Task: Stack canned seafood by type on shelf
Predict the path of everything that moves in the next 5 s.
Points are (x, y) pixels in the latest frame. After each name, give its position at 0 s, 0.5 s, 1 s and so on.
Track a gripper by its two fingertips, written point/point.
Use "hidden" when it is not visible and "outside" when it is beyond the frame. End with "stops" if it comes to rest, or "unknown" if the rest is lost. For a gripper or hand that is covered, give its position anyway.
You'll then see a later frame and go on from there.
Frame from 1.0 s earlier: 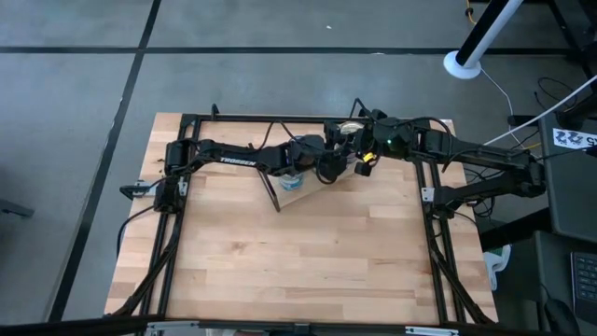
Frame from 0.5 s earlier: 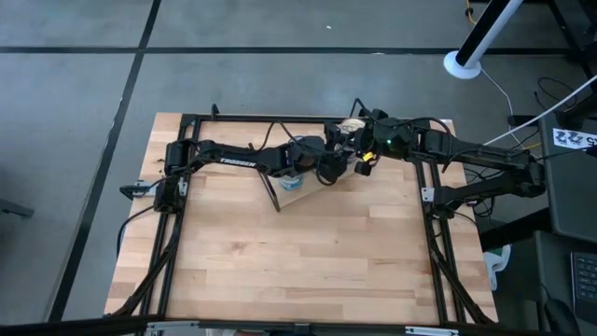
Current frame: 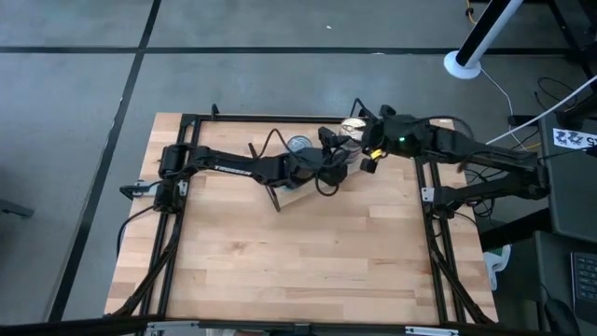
robot's left gripper: (351, 139)/(351, 153) (321, 137)/(321, 145) (256, 153)/(256, 154) (241, 172)/(241, 172) (232, 170)/(232, 171) (235, 190)/(235, 191) stops
robot's right gripper: (350, 139)/(354, 130) (373, 128)/(377, 118) (392, 148)/(396, 139) (390, 167)/(392, 160) (385, 178)/(386, 171) (378, 187)/(378, 179) (375, 188)/(375, 180) (373, 179)/(375, 171) stops

